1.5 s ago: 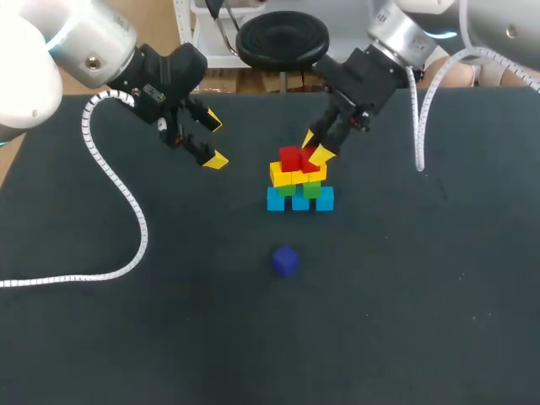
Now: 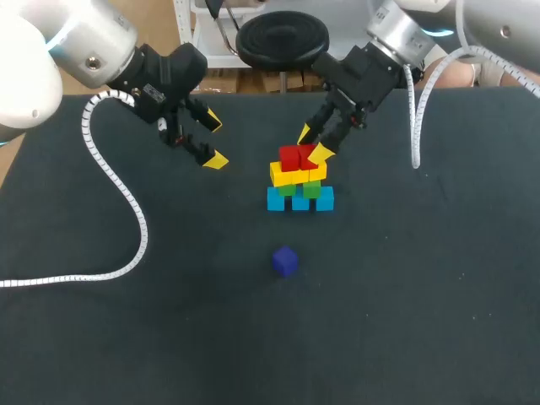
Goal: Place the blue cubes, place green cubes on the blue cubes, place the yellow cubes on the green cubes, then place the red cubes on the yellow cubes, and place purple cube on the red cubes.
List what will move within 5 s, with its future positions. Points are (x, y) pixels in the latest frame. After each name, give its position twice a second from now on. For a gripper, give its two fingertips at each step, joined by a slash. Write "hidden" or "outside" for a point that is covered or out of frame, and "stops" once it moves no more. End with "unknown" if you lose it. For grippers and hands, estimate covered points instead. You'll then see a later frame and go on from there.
robot's right gripper: (311, 160)/(303, 147) (320, 152)/(302, 125) (337, 149)/(320, 120) (353, 150)/(337, 119) (368, 156)/(354, 122) (381, 164)/(370, 128) (406, 181)/(380, 144) (414, 191)/(365, 156) (395, 189)/(348, 149) (396, 191)/(350, 151) (400, 242)/(354, 205)

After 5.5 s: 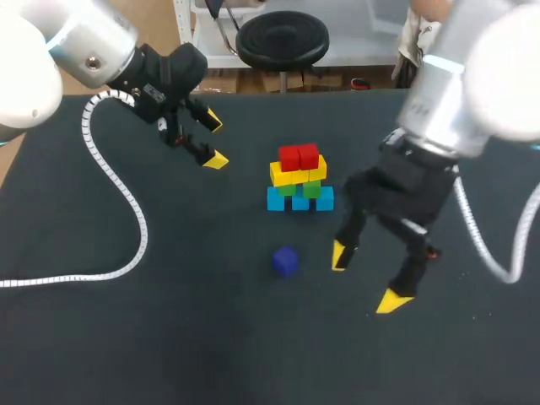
robot's right gripper: (382, 308)/(341, 268) (344, 313)/(303, 274) (331, 293)/(293, 258) (327, 290)/(292, 254) (320, 293)/(288, 258) (315, 289)/(283, 254) (305, 282)/(275, 247) (304, 274)/(278, 239) (308, 281)/(281, 246) (312, 274)/(285, 241) (313, 275)/(285, 240)

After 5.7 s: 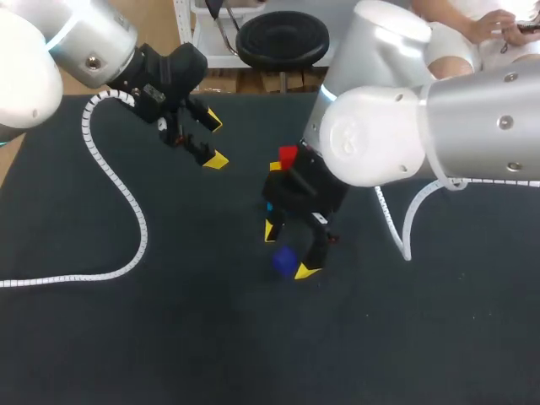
purple cube: (285, 261) (287, 262) (288, 264) (305, 258) (316, 240) (318, 236) (318, 237) (316, 227) (305, 172) (308, 155) (305, 142)
robot's right gripper: (298, 276)/(271, 241) (295, 273)/(278, 250) (293, 270)/(284, 257) (310, 265)/(303, 252) (320, 246)/(314, 233) (323, 243)/(317, 229) (323, 244)/(317, 229) (320, 232)/(315, 218) (308, 180)/(308, 164) (315, 159)/(317, 144) (305, 148)/(306, 134)

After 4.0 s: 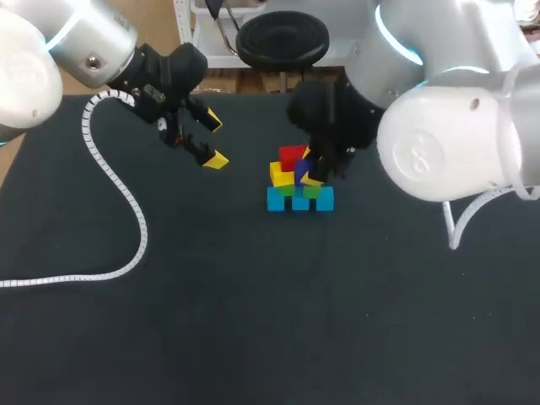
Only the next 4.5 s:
purple cube: (305, 172) (308, 155) (305, 142) (302, 142) (300, 143) (299, 142) (300, 142) (300, 140) (300, 138) (301, 143)
robot's right gripper: (308, 180)/(308, 164) (315, 159)/(317, 144) (305, 148)/(306, 134) (305, 150)/(306, 136) (302, 150)/(302, 136) (302, 147)/(302, 133) (302, 149)/(302, 136) (302, 148)/(302, 135) (302, 144)/(303, 130) (303, 151)/(304, 137)

